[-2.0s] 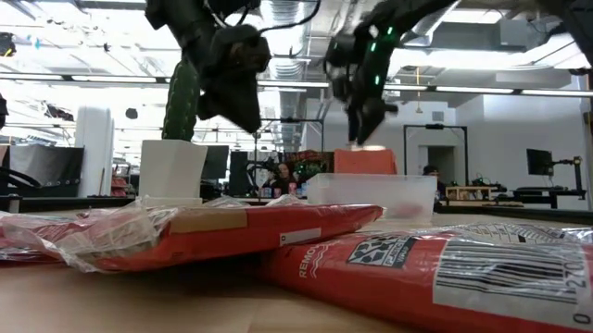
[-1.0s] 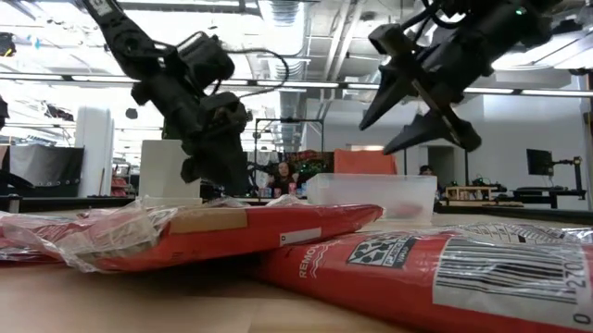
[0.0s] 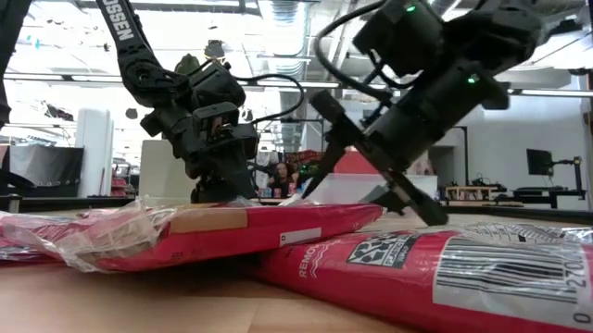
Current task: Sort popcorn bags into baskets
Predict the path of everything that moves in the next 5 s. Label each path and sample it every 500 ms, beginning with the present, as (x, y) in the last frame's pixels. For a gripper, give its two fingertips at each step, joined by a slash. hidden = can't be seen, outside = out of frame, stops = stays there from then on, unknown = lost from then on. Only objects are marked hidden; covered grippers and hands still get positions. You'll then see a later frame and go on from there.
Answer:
red wrapped popcorn bag: (257, 208) (272, 200) (266, 196) (272, 158) (318, 114) (363, 100) (367, 128) (368, 158) (372, 178) (372, 193) (372, 196)
robot's left gripper: (243, 220)/(248, 202) (251, 214)/(254, 194) (248, 210)/(251, 187) (248, 149)/(248, 118) (250, 56)/(244, 25) (249, 65)/(247, 36) (257, 83)/(260, 58) (255, 88)/(258, 64) (255, 89)/(259, 65) (253, 93)/(257, 70) (161, 148)/(169, 126)
robot's right gripper: (303, 199)/(331, 228) (280, 199)/(305, 225) (277, 198)/(284, 205) (272, 170)/(275, 174) (317, 81)/(319, 83) (360, 90)/(360, 91) (357, 119)/(356, 120) (367, 155)/(365, 156) (378, 182)/(375, 183) (370, 165)/(357, 166) (351, 87)/(351, 107)

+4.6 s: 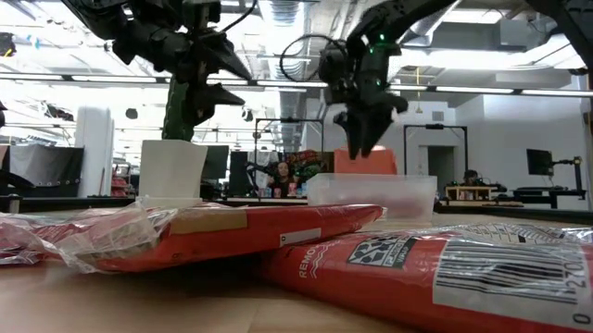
red and yellow popcorn bag: (139, 218) (139, 218) (139, 218) (139, 218) (139, 218) (160, 216) (185, 212) (211, 209) (273, 191) (335, 172) (372, 162)
red wrapped popcorn bag: (20, 240) (20, 240) (20, 240) (20, 240) (23, 248) (31, 245) (40, 238) (49, 232) (51, 231) stops
red wrapped popcorn bag: (213, 236) (213, 236) (213, 236) (213, 236) (215, 233) (225, 231) (236, 229) (246, 227) stops
robot's left gripper: (248, 100)/(252, 76) (127, 149)/(135, 128) (59, 107)/(69, 76) (39, 180)/(61, 153) (77, 247)/(100, 228) (131, 241)/(149, 226) (156, 240)/(173, 226) (164, 223)/(180, 209) (205, 112)/(215, 93) (221, 92)/(230, 74) (232, 105)/(240, 88)
robot's right gripper: (366, 155)/(354, 157) (351, 84)/(352, 107) (297, 65)/(306, 99) (250, 122)/(270, 151) (242, 145)/(265, 171) (219, 196)/(245, 223) (218, 205)/(238, 227) (234, 201)/(234, 201) (262, 126)/(262, 126) (343, 124)/(343, 124) (382, 139)/(382, 139)

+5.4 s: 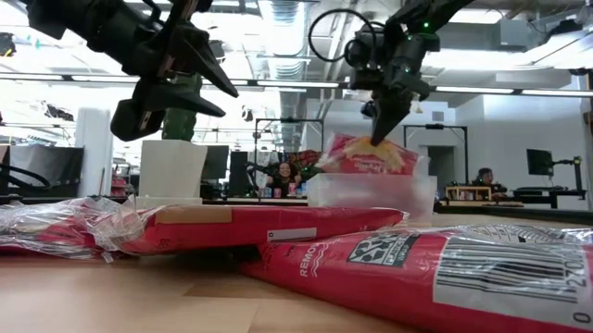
red and yellow popcorn bag: (372, 166) (370, 187) (369, 186) (369, 186) (369, 186) (369, 189) stops
red wrapped popcorn bag: (54, 229) (54, 229) (54, 229) (54, 229) (54, 229) (54, 229) (54, 229) (54, 229) (55, 229) (60, 230) (66, 231)
robot's left gripper: (231, 110)/(240, 93) (231, 111)/(239, 95) (232, 115)/(245, 88) (240, 101)/(251, 71) (224, 103)/(235, 71) (202, 64)/(211, 31) (155, 53)/(164, 16) (30, 66)/(45, 29) outside/(24, 166) outside/(24, 119) outside/(4, 201)
robot's right gripper: (373, 144)/(372, 144) (366, 140)/(363, 140) (356, 122)/(354, 124) (360, 137)/(359, 140) (361, 165)/(360, 165) (350, 142)/(351, 143) (350, 190)/(350, 190) (340, 128)/(341, 131) (295, 118)/(303, 133) (235, 145)/(263, 186) (201, 164)/(236, 213)

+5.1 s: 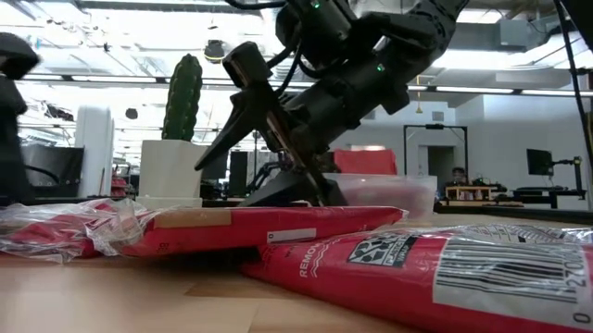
red wrapped popcorn bag: (67, 231) (82, 232) (95, 225) (112, 215) (176, 175) (225, 87) hidden hidden hidden (371, 89) (371, 110)
red wrapped popcorn bag: (245, 228) (255, 224) (260, 222) (266, 221) (298, 213) (317, 219) (317, 225) stops
robot's left gripper: outside/(26, 204) (86, 241)/(120, 208) (151, 231)/(180, 204) (178, 223)/(197, 204) (218, 172)/(220, 170) (259, 66)/(260, 63) outside outside outside (283, 17)/outside (286, 70)/(290, 40)
robot's right gripper: (200, 165)/(235, 213) (213, 188)/(252, 230) (218, 192)/(257, 232) (223, 190)/(258, 227) (255, 145)/(285, 176) (285, 53)/(309, 85) outside/(304, 17) outside/(292, 6) outside (328, 28)/(329, 30) (370, 101)/(371, 101)

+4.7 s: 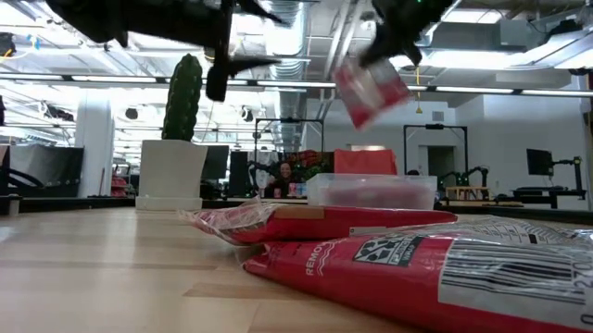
red wrapped popcorn bag: (371, 89) (371, 123) (371, 158) (366, 172) (365, 180) (367, 184) (368, 187) stops
red wrapped popcorn bag: (317, 225) (317, 225) (317, 225) (317, 225) (317, 225) (317, 225) (317, 225) (317, 225) (301, 227) (221, 231) (214, 231)
robot's left gripper: (284, 56)/(290, 23) (286, 67)/(289, 38) (283, 77)/(286, 49) (280, 84)/(284, 58) (279, 88)/(283, 60) (270, 106)/(276, 76) (239, 120)/(254, 83) (225, 114)/(242, 74) (249, 181)/(270, 134) (273, 207)/(296, 153) (271, 218)/(296, 170)
robot's right gripper: (360, 66)/(361, 67) (363, 120)/(364, 120) (350, 144)/(350, 143) (341, 166)/(340, 164) (329, 161)/(329, 151) (344, 79)/(350, 91) (453, 90)/(461, 115) (456, 158)/(485, 198) (381, 193)/(423, 240) (311, 201)/(341, 229) (293, 212)/(315, 231)

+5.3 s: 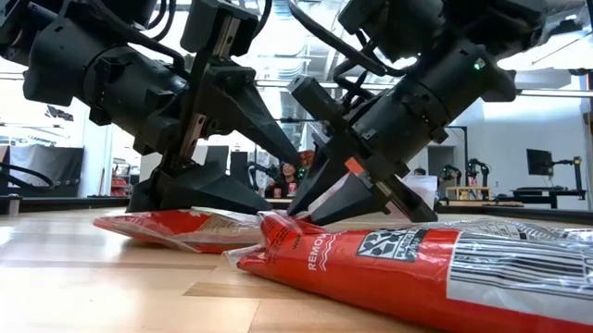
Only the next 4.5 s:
red wrapped popcorn bag: (209, 230) (255, 213) (269, 223) (271, 226) (272, 226) (276, 225) (276, 221) (290, 209) (325, 182) (361, 156)
red popcorn bag with barcode: (450, 273) (459, 267) stops
robot's left gripper: (281, 210)/(304, 165) (296, 162)/(312, 110) (324, 56)/(331, 7) (228, 102)/(244, 63) (192, 220)/(226, 177) (231, 231)/(266, 184) (234, 231)/(265, 192) (264, 195)/(284, 159) (313, 113)/(321, 74) (328, 0)/outside
robot's right gripper: (291, 217)/(307, 230) (301, 210)/(302, 211) (315, 146)/(315, 146) (335, 159)/(349, 170) (304, 206)/(334, 231) (292, 204)/(321, 229) (295, 232)/(310, 243) (305, 219)/(305, 219) (312, 176)/(313, 176) (348, 112)/(348, 112)

